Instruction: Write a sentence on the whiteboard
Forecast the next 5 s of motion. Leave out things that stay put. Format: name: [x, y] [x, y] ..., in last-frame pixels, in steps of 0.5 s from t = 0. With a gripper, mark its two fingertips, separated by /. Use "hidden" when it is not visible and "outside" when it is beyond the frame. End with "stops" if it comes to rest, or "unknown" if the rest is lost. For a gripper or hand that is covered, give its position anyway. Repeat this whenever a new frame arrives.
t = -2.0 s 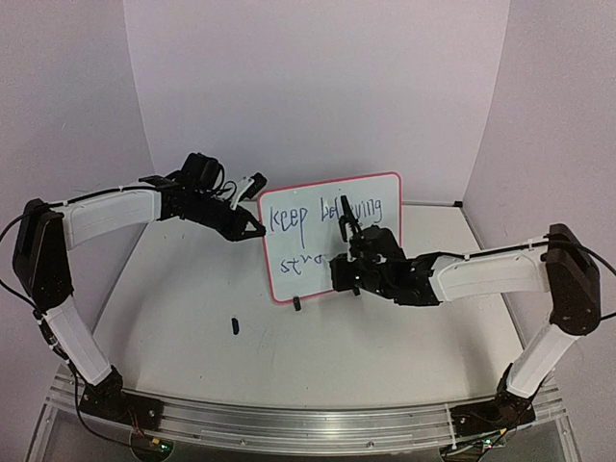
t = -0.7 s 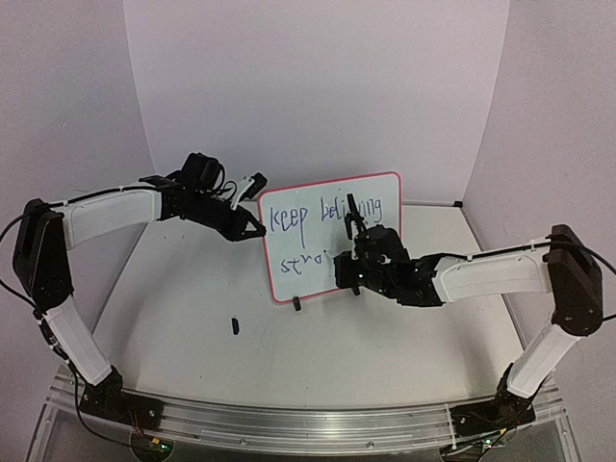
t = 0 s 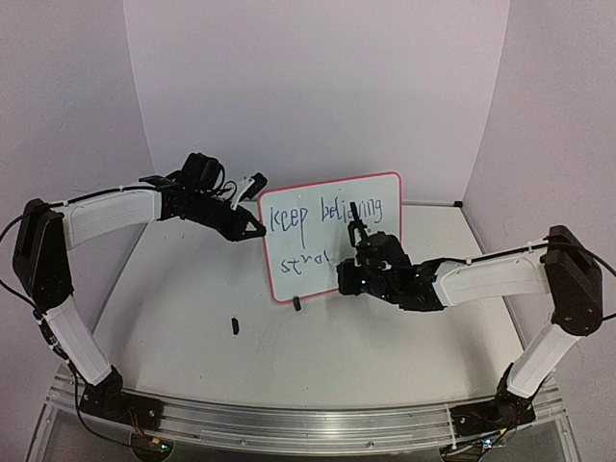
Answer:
white marker: [340, 269] [341, 265] [344, 262] [345, 261] [348, 267] [353, 264] [363, 267] [364, 263] stops
right gripper: [338, 265]/[336, 269] [339, 261]/[337, 266] [342, 258]/[340, 263] [343, 257]/[341, 262] [346, 263]/[344, 268] [351, 260]/[349, 265] [361, 263]/[359, 268] [363, 259]/[361, 264] stops

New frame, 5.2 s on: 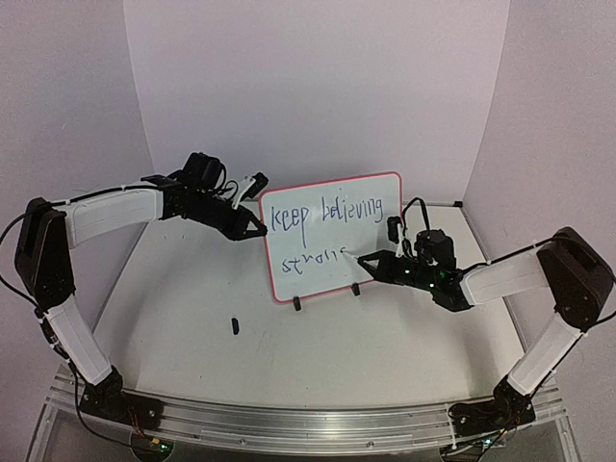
white marker: [361, 261] [365, 259] [366, 259] [366, 263] [365, 268] [363, 275] [369, 255] [374, 264] [375, 267] [375, 266] [379, 262]
right gripper: [359, 257]/[357, 262] [364, 256]/[362, 260] [365, 255]/[363, 260] [364, 259]/[362, 264] [363, 265]/[361, 269] [362, 271]/[360, 276] [368, 251]/[366, 256] [373, 261]/[371, 265] [373, 263]/[371, 268] [373, 262]/[371, 267] [377, 258]/[375, 263]

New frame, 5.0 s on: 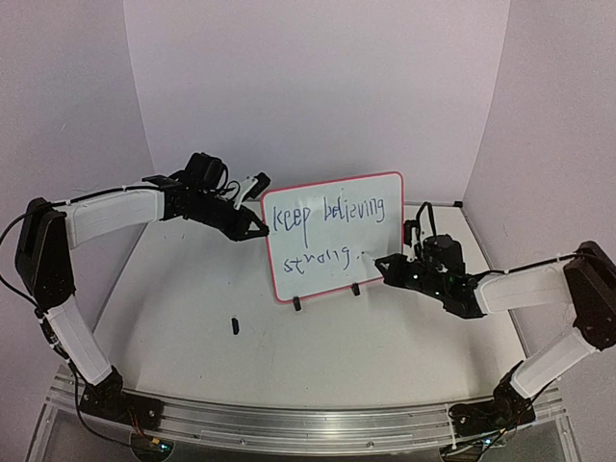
white marker: [378, 263] [402, 245] [412, 244] [413, 249] [414, 256] [415, 256] [416, 257] stops
dark blue marker cap: [235, 326] [235, 326] [235, 326] [235, 326] [235, 326] [235, 326] [235, 326] [243, 320] [252, 314] [245, 313] [244, 316]
left gripper: [268, 228]/[268, 234] [260, 256]/[260, 262] [245, 266]/[244, 272] [237, 288]/[237, 293] [240, 311]/[240, 316] [239, 319]/[237, 325] [241, 325]/[239, 330] [248, 319]/[247, 325] [257, 313]/[257, 319] [250, 310]/[250, 317] [249, 314]/[248, 319]
right gripper: [376, 259]/[374, 264] [401, 241]/[399, 246] [411, 240]/[408, 245] [412, 245]/[409, 250] [414, 252]/[411, 257] [415, 252]/[412, 257] [415, 253]/[412, 258] stops

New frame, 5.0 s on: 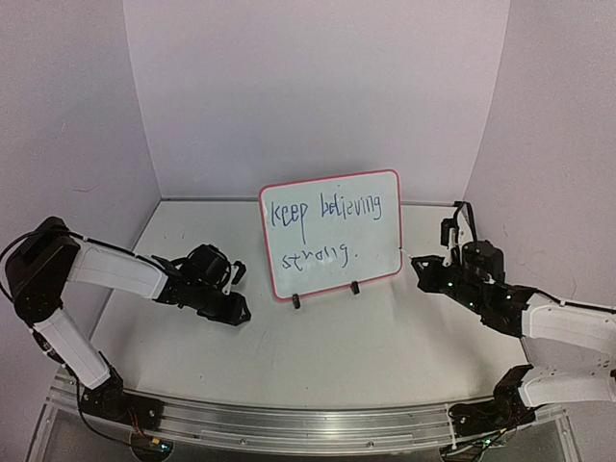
white marker: [414, 261] [410, 262] [409, 263] [409, 263] [408, 264] [408, 265] [407, 265] [395, 267] [367, 277] [345, 290] [336, 297]
dark blue marker cap: [244, 316] [246, 317] [253, 316] [260, 318] [258, 319] [255, 317] [255, 319] [253, 318] [259, 310] [278, 311] [285, 319]
left gripper: [249, 314]/[248, 320] [248, 315]/[248, 321] [257, 312]/[255, 319] [265, 312]/[262, 319] [264, 315]/[261, 322] [261, 313]/[258, 321] [261, 315]/[258, 324] [256, 314]/[253, 323] [255, 310]/[255, 318] [272, 311]/[271, 319] [278, 319]/[277, 326]
right gripper: [413, 257]/[410, 262] [408, 259]/[406, 263] [407, 259]/[405, 264] [407, 259]/[405, 264] [406, 260]/[404, 265] [406, 261]/[404, 266] [405, 262]/[403, 267] [391, 264]/[390, 269] [361, 273]/[362, 279] [343, 286]/[345, 293] [335, 293]/[338, 300]

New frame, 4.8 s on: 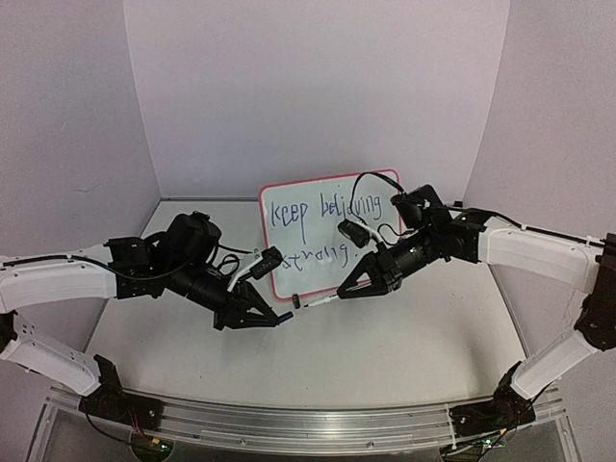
white marker: [338, 295] [334, 300] [328, 305] [330, 303] [333, 300] [334, 300] [333, 301] [331, 306] [330, 309] stops
dark blue marker cap: [284, 318] [286, 320] [288, 320] [289, 320] [291, 320] [292, 318] [294, 316] [296, 319] [299, 322] [301, 325] [304, 327]
left gripper: [277, 318]/[276, 325] [280, 320]/[279, 328] [281, 321]/[280, 329] [282, 321]/[281, 329] [283, 320]/[282, 328] [285, 320]/[283, 328] [287, 318]/[286, 326] [290, 321]/[288, 328] [292, 323]/[290, 330] [295, 325]/[293, 333] [298, 326]/[296, 334]
right gripper: [337, 292]/[340, 298] [333, 297]/[336, 303] [328, 301]/[332, 308] [330, 299]/[334, 306] [332, 296]/[336, 303] [333, 296]/[336, 302] [332, 298]/[335, 304] [329, 302]/[333, 309] [324, 308]/[328, 314] [322, 311]/[326, 318] [324, 313]/[327, 320]

